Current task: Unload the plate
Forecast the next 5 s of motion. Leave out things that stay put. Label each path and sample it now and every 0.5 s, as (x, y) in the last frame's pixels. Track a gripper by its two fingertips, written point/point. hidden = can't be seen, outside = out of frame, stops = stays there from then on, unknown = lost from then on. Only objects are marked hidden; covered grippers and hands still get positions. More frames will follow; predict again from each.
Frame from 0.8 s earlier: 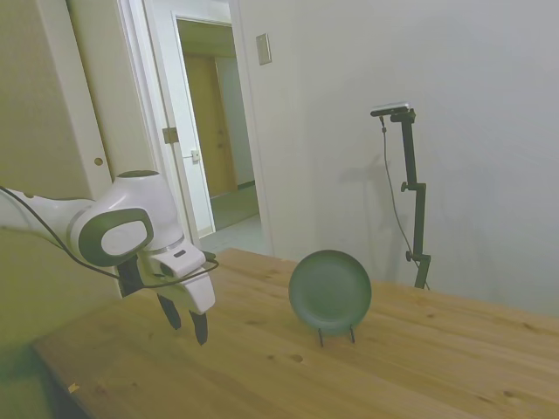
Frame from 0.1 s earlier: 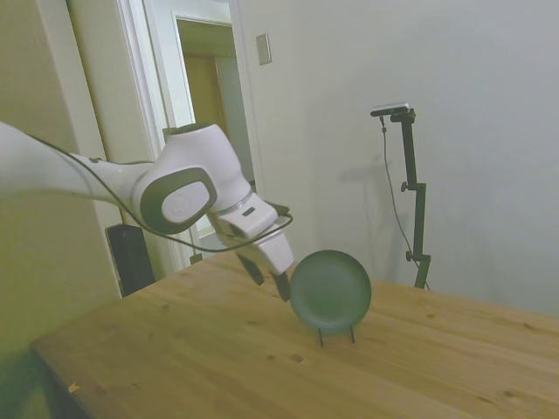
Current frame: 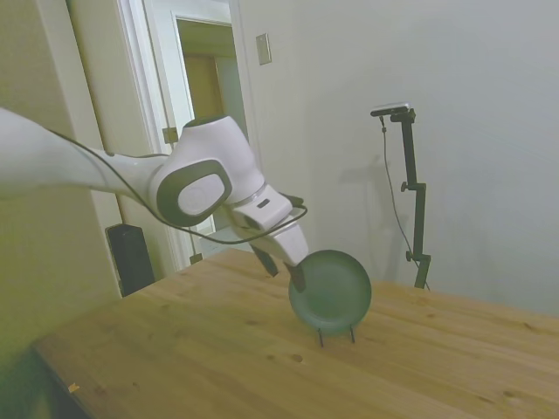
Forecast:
green plate: (330, 292) (330, 292) (330, 292) (330, 292) (330, 292) (330, 292) (332, 292) (334, 284) (318, 262) (303, 241) (276, 262)
black wire plate stand: (335, 310) (335, 310) (335, 310) (335, 310) (335, 310) (335, 310) (337, 309) (347, 308) (346, 310) stops
gripper: (301, 289)/(277, 274) (323, 262)/(299, 248) (328, 261)/(307, 245) (329, 264)/(309, 248) (329, 266)/(309, 250) (325, 263)/(312, 252) (322, 261)/(315, 255) (319, 257)/(318, 257) (319, 248)/(319, 248) (297, 215)/(297, 215) (253, 227)/(253, 227)

